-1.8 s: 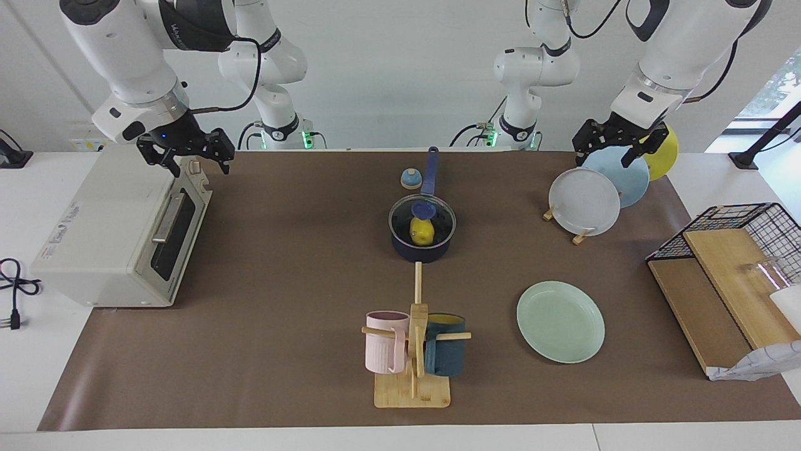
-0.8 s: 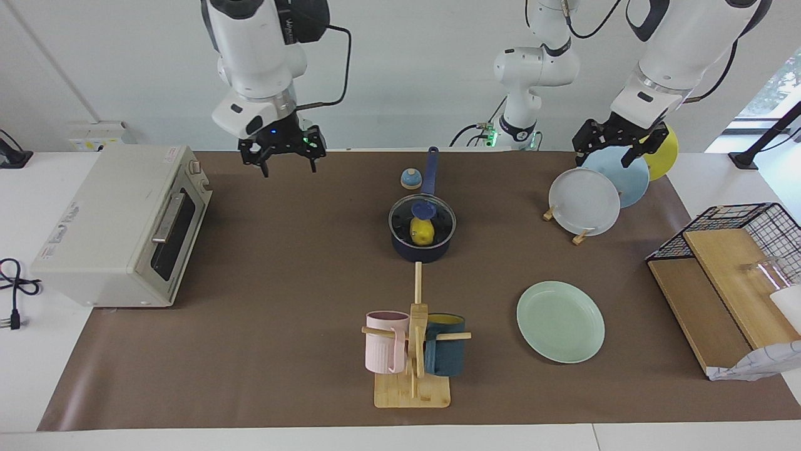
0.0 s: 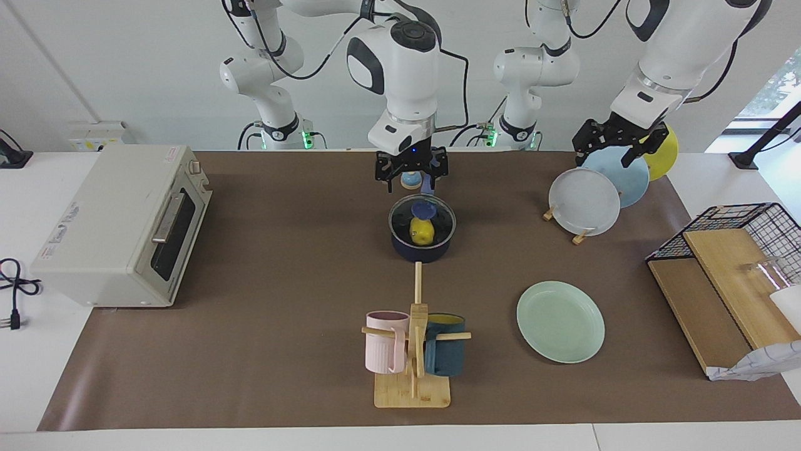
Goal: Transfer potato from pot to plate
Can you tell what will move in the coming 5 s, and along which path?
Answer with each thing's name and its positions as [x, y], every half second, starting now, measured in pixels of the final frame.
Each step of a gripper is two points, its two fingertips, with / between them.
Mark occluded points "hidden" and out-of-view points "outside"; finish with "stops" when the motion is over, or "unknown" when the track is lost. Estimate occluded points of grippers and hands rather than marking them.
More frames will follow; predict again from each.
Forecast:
glass lid with blue knob: [422, 220] [422, 220] [422, 220] [422, 220] [424, 220] [428, 219] [409, 225] [322, 254] [270, 265] [254, 267] [252, 267]
robot's left gripper: [583, 162]/[626, 163] [583, 162]/[626, 163] [583, 162]/[626, 163] [583, 162]/[626, 163] [583, 162]/[626, 163] [583, 162]/[626, 163] [582, 162]/[625, 163] [552, 163]/[595, 166] [460, 172]/[499, 172] [420, 207]/[454, 204] [408, 218]/[441, 214]
robot's right gripper: [392, 190]/[430, 188] [412, 209]/[447, 205] [408, 216]/[441, 212] [404, 215]/[438, 211] [409, 216]/[434, 214] [412, 216]/[433, 214] [400, 216]/[423, 213] [302, 251]/[327, 246] [244, 269]/[267, 263] [236, 268]/[258, 262] [226, 267]/[262, 257]

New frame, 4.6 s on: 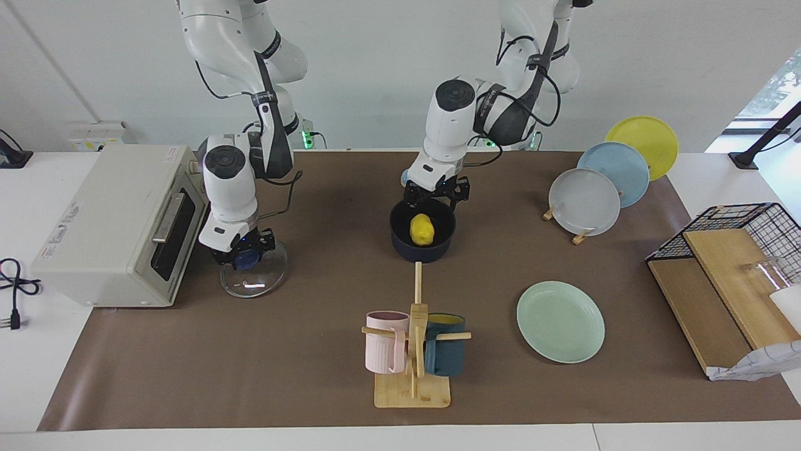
yellow potato: [422, 231] [422, 231] [422, 231] [422, 231] [422, 231] [425, 228] [445, 222] [509, 234] [568, 288] [563, 321] [562, 321]
robot's left gripper: [417, 211]/[451, 208] [407, 220]/[439, 215] [401, 223]/[432, 218] [401, 225]/[432, 220] [409, 228]/[428, 225] [410, 229]/[430, 226] [427, 214]/[448, 210] [504, 223]/[527, 220] [560, 291]/[583, 290] [552, 311]/[575, 311] [548, 310]/[581, 310]
robot's right gripper: [235, 268]/[258, 261] [224, 266]/[261, 257] [209, 234]/[252, 227] [194, 189]/[239, 185] [184, 183]/[230, 179] [182, 184]/[228, 181] [183, 182]/[228, 178] [175, 179]/[220, 177] stops

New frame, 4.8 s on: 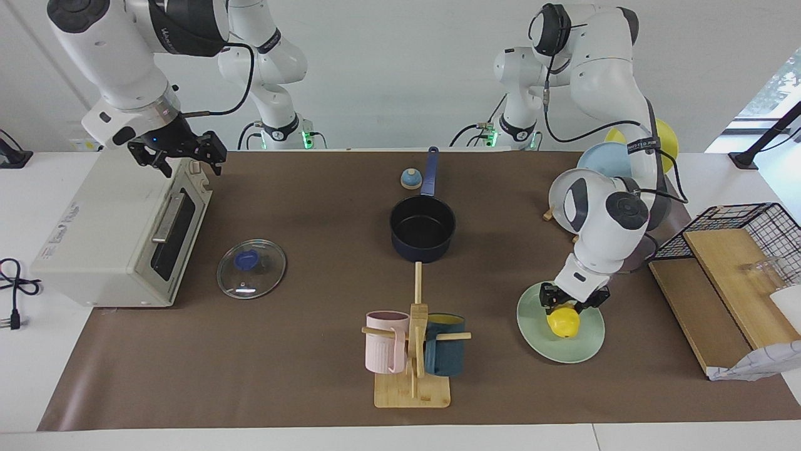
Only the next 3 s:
robot's left gripper: [551, 311]/[576, 311] [565, 299]/[603, 298] [599, 228]/[641, 224] [595, 185]/[637, 181] [587, 175]/[629, 173] [582, 171]/[624, 169] [579, 171]/[621, 169]

